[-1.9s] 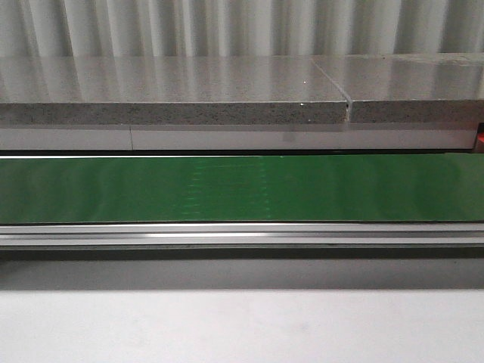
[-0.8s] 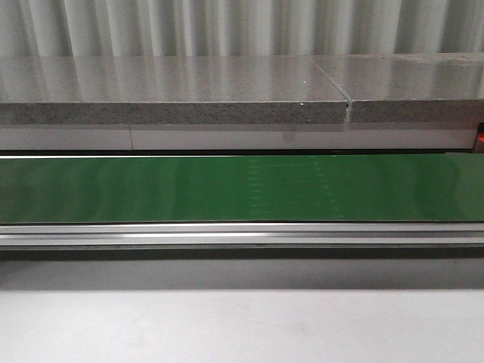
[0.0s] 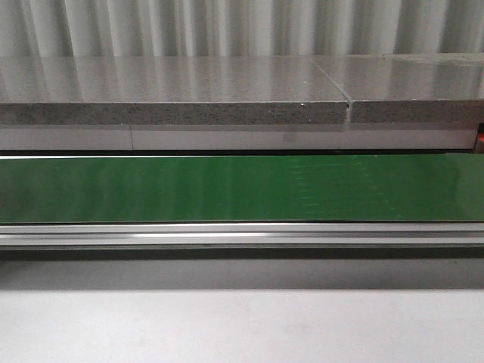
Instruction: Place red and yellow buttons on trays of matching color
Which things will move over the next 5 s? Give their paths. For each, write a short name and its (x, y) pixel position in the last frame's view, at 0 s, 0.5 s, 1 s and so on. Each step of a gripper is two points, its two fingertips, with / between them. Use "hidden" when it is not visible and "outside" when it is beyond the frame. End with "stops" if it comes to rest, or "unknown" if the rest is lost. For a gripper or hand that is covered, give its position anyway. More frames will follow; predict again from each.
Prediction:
red mushroom push button: hidden (0, 181) (3, 166) (22, 160) (51, 160) (80, 159) (112, 159) (144, 159) (175, 158) (205, 158) (234, 158)

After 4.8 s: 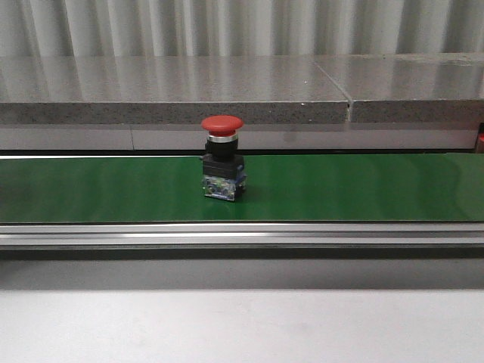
red mushroom push button: (223, 158) (252, 158) (283, 157) (316, 157) (349, 157) (381, 157) (413, 156) (444, 156) hidden hidden hidden
yellow mushroom push button: hidden hidden (1, 159) (23, 157) (53, 156) (83, 156) (113, 156) (142, 156) (171, 156) (201, 155) (230, 155)

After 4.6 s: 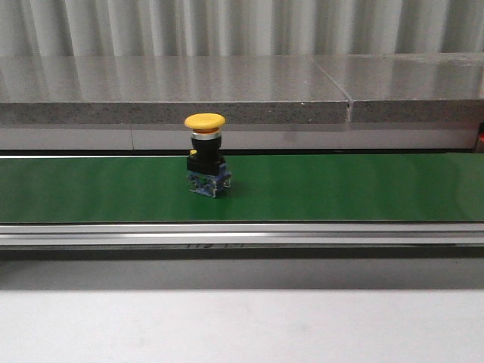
yellow mushroom push button: (207, 155) (236, 155) (265, 155) (293, 154) (324, 154) (355, 154) (389, 154) (419, 153) (442, 157) hidden hidden
black robot gripper: outside outside outside outside outside outside (451, 143)/(442, 134) (420, 162)/(411, 153) (431, 166)/(423, 159) outside outside

